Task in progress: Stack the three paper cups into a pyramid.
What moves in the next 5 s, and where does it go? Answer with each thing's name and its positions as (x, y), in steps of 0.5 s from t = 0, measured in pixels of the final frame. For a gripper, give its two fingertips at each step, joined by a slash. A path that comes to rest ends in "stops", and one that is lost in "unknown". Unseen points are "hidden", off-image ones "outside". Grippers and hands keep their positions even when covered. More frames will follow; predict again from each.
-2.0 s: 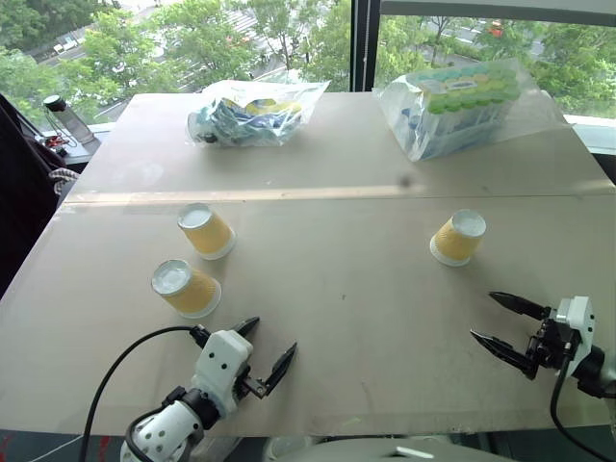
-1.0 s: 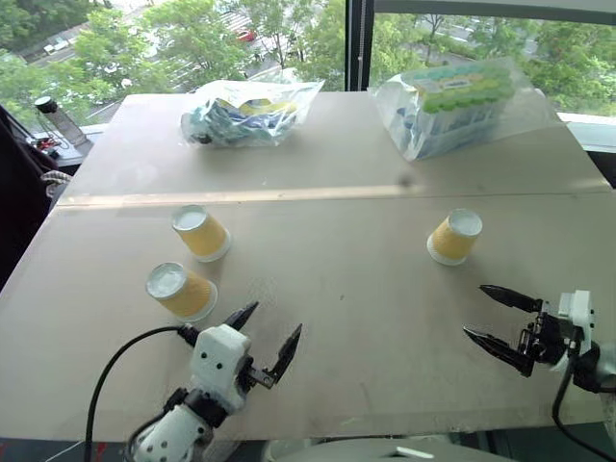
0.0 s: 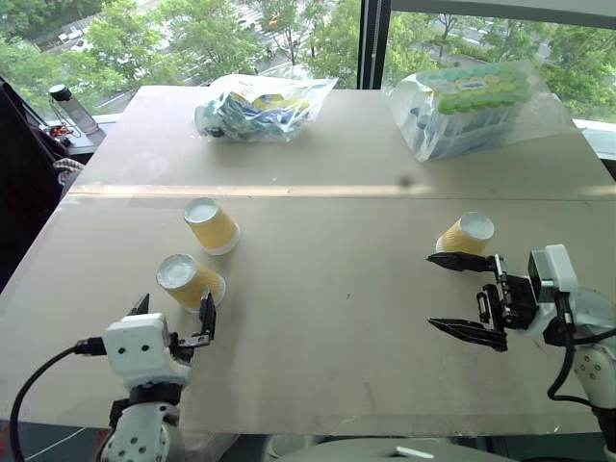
yellow paper cup: (191, 283) (189, 284) (204, 275) (327, 205) (320, 212) (315, 218) (313, 218) (311, 218) stops
yellow paper cup: (464, 241) (462, 240) (461, 240) (449, 233) (447, 233) (446, 233) (444, 231) (443, 231) (439, 232) (396, 227) (350, 222)
yellow paper cup: (212, 226) (210, 227) (208, 228) (198, 231) (196, 232) (195, 233) (191, 235) (189, 236) stops
left gripper: (149, 293)/(208, 288) (160, 280)/(217, 272) (180, 269)/(227, 267) (308, 197)/(346, 208) (302, 200)/(338, 210) (300, 210)/(334, 234) (314, 237)/(331, 284) (299, 231)/(320, 278) (292, 232)/(317, 273) (258, 249)/(288, 285) (226, 263)/(264, 293)
right gripper: (426, 258)/(427, 320) (429, 246)/(423, 303) (440, 247)/(430, 302) (457, 232)/(427, 269) (443, 229)/(413, 266) (450, 232)/(419, 270) (483, 218)/(445, 244) (467, 209)/(429, 231) (456, 207)/(422, 222) (411, 200)/(378, 219) (362, 195)/(330, 217)

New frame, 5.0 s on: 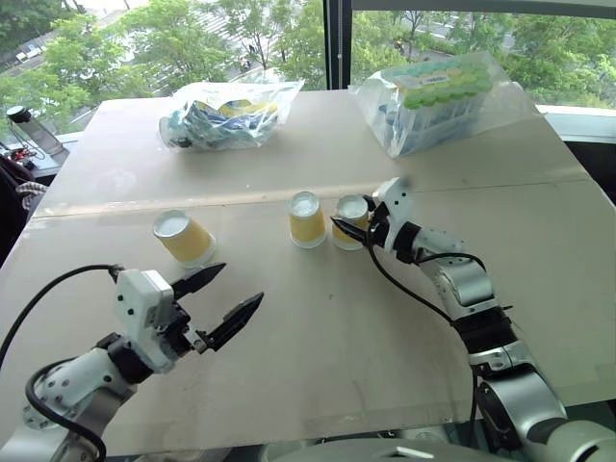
yellow paper cup: (185, 239) (184, 239) (185, 238) (191, 235) (194, 232) (215, 219) (272, 188) (328, 157) (322, 184) stops
left gripper: (226, 263)/(264, 293) (225, 259)/(262, 289) (216, 256)/(257, 284) (182, 237)/(233, 249) (167, 227)/(217, 225) (195, 207)/(241, 206) (256, 170)/(296, 178) (316, 133)/(351, 151) (312, 157)/(345, 181) (312, 157)/(349, 185) (296, 94)/(333, 130)
right gripper: (362, 195)/(330, 217) (357, 195)/(325, 216) (359, 198)/(327, 225) (391, 219)/(373, 260) (409, 219)/(397, 274) (420, 214)/(404, 268) (445, 216)/(424, 266) (471, 218)/(444, 264) (474, 218)/(446, 265) (473, 218)/(445, 263) (465, 229)/(440, 275)

